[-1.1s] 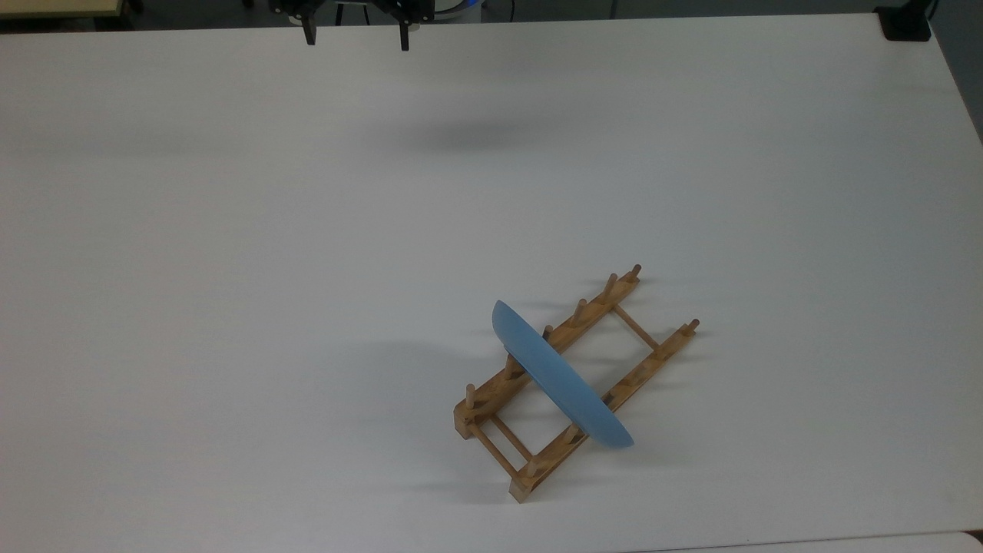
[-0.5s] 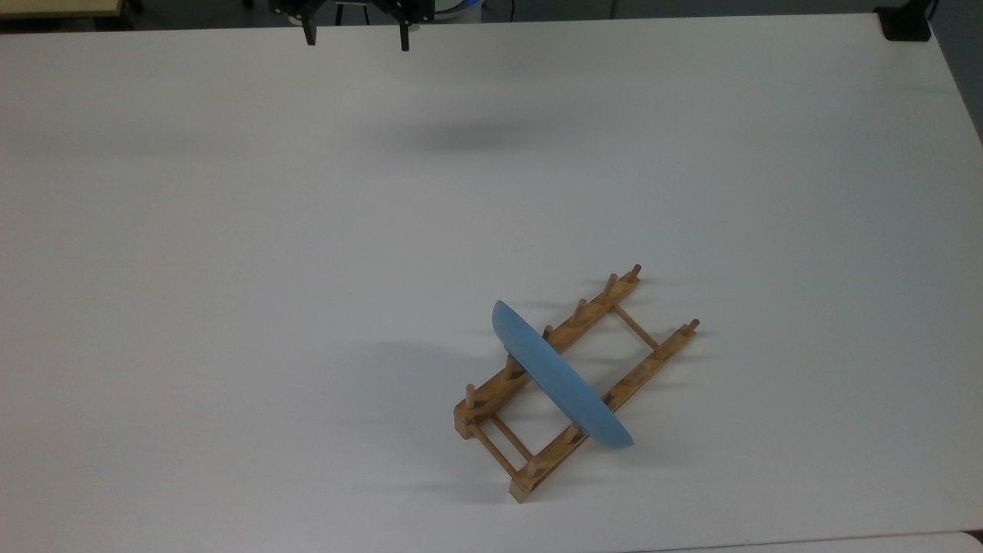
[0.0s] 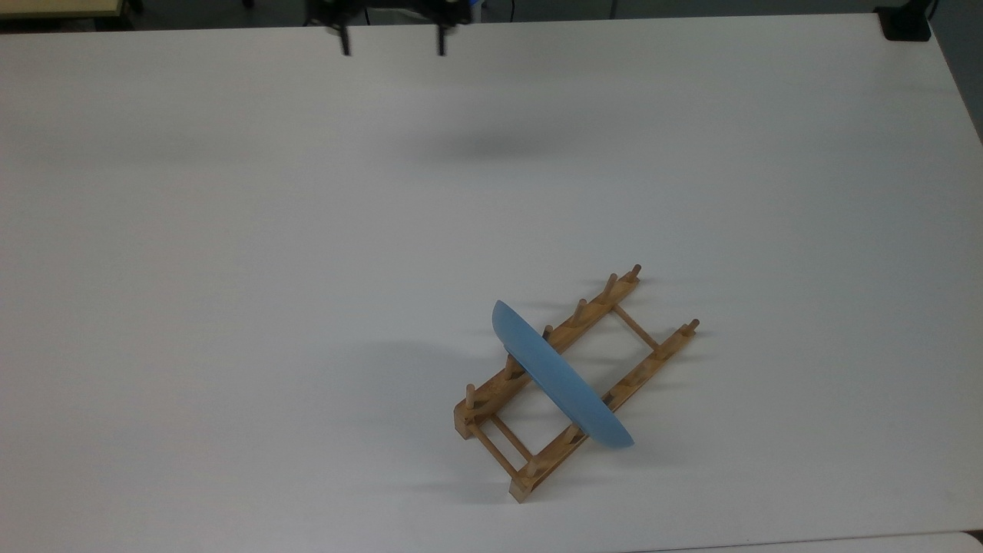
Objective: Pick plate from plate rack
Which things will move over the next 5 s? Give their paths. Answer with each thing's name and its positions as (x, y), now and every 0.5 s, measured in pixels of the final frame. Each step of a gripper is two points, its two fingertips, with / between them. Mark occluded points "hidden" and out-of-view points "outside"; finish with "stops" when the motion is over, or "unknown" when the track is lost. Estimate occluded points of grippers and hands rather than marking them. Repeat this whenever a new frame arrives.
blue plate: (561, 375) (561, 375) (561, 375) (561, 375) (561, 375) (561, 375) (562, 375) (569, 381) (579, 397) (569, 385) (565, 383)
gripper: (358, 52)/(444, 53) (440, 140)/(528, 155) (464, 231)/(543, 259) (480, 308)/(521, 324) (486, 316)/(516, 327) (492, 315)/(521, 326) (497, 316)/(523, 326) (514, 317)/(527, 322) (520, 318)/(522, 319) (517, 304)/(518, 304) (492, 292)/(542, 313)

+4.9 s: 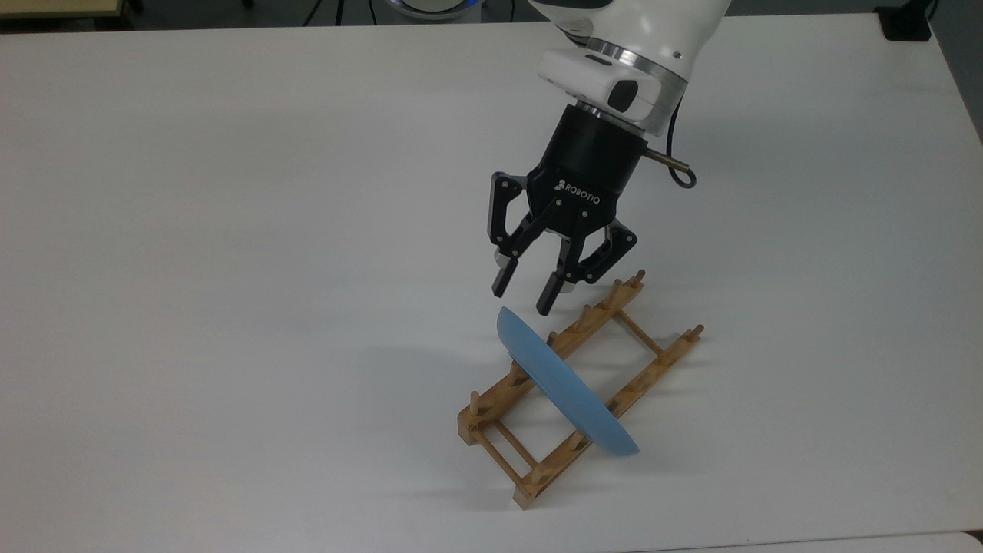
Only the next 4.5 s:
blue plate: (565, 383) (565, 383) (565, 383) (571, 385) (541, 356) (514, 296) (472, 202) (461, 157) stops
gripper: (496, 294)/(537, 311) (493, 301)/(536, 319) (487, 314)/(523, 329) (499, 323)/(504, 325) (457, 284)/(462, 286) (421, 258)/(425, 259) (387, 207)/(390, 206) (399, 186)/(402, 184) (395, 195)/(415, 180) (358, 152)/(430, 135)

